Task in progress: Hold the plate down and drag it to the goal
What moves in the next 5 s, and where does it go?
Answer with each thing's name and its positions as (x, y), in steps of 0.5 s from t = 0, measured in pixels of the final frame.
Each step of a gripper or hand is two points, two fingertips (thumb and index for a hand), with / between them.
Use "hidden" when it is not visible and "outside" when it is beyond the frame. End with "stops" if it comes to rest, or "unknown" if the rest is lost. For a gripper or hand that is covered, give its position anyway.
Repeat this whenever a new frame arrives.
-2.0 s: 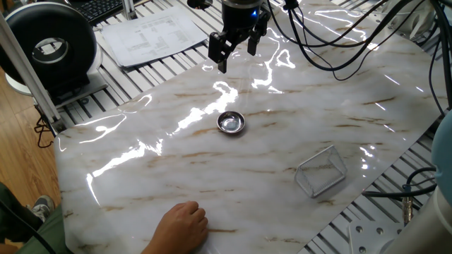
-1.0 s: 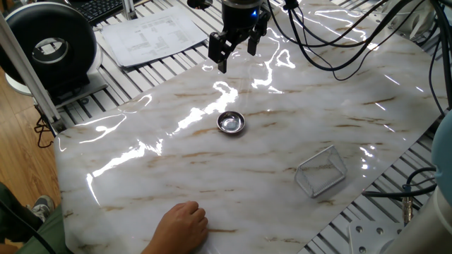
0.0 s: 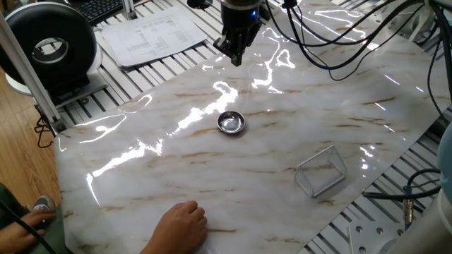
miniature white goal frame: (321, 171) (324, 160) (327, 147) (317, 120) (302, 96) (299, 92) stops
human hand on the right: (176, 207)/(193, 202) (232, 182)/(248, 181) (302, 150)/(317, 154) (310, 124)/(324, 123) (298, 111)/(314, 107) (165, 150)/(173, 143) (128, 175)/(138, 167) (100, 196)/(111, 186) stops
human hand on the left: (44, 231)/(55, 215) outside outside outside outside (52, 236)/(66, 222) outside outside outside outside outside
gripper: (236, 65)/(237, 64) (234, 66)/(235, 66) (234, 68)/(234, 68) (232, 69)/(232, 69) (228, 70)/(229, 70) (226, 69)/(227, 69) (231, 71)/(232, 71) (225, 76)/(226, 76) (209, 93)/(210, 92) (200, 106)/(201, 106) (204, 113)/(204, 112)

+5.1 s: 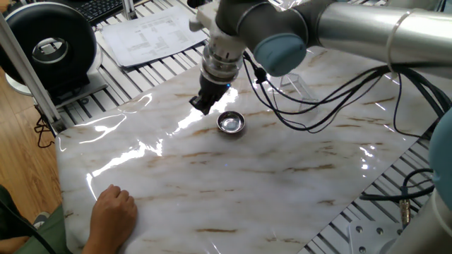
small round metal plate: (231, 122) (231, 122) (231, 122) (231, 122) (231, 122) (232, 123) (241, 122) (250, 118) (262, 113) stops
gripper: (204, 113)/(205, 112) (216, 112)/(216, 112) (223, 116)/(223, 115) (220, 120)/(221, 119) (227, 122)/(228, 121) (236, 123)/(237, 123) (247, 119)/(247, 119) (256, 114)/(256, 114) (266, 109)/(267, 108) (275, 104)/(276, 104) (277, 103)/(277, 103)

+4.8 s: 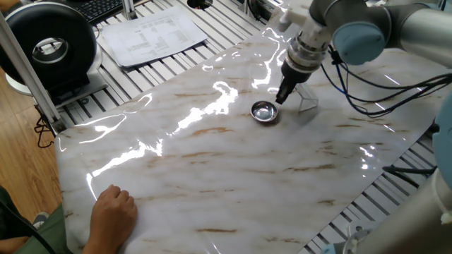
small round metal plate: (264, 111) (264, 111) (264, 111) (264, 111) (264, 111) (270, 110) (278, 108) (285, 104) (290, 100) (293, 96) (295, 95)
gripper: (279, 103)/(279, 102) (269, 105)/(269, 105) (253, 111)/(253, 111) (244, 114)/(244, 114) (244, 115)/(245, 115) (251, 114)/(252, 114) (261, 112)/(261, 112) (270, 109)/(270, 109) (277, 106)/(277, 106) (280, 103)/(280, 103) (280, 101)/(280, 100)

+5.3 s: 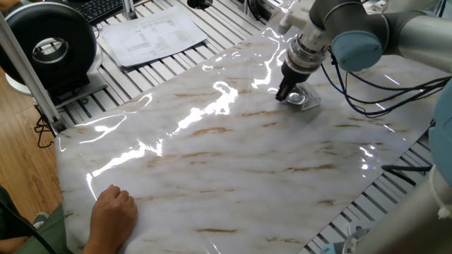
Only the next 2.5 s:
gripper: (278, 100)/(279, 99) (275, 95)/(275, 94) (272, 85)/(272, 85) (256, 78)/(256, 78) (261, 71)/(261, 71) (261, 68)/(261, 67)

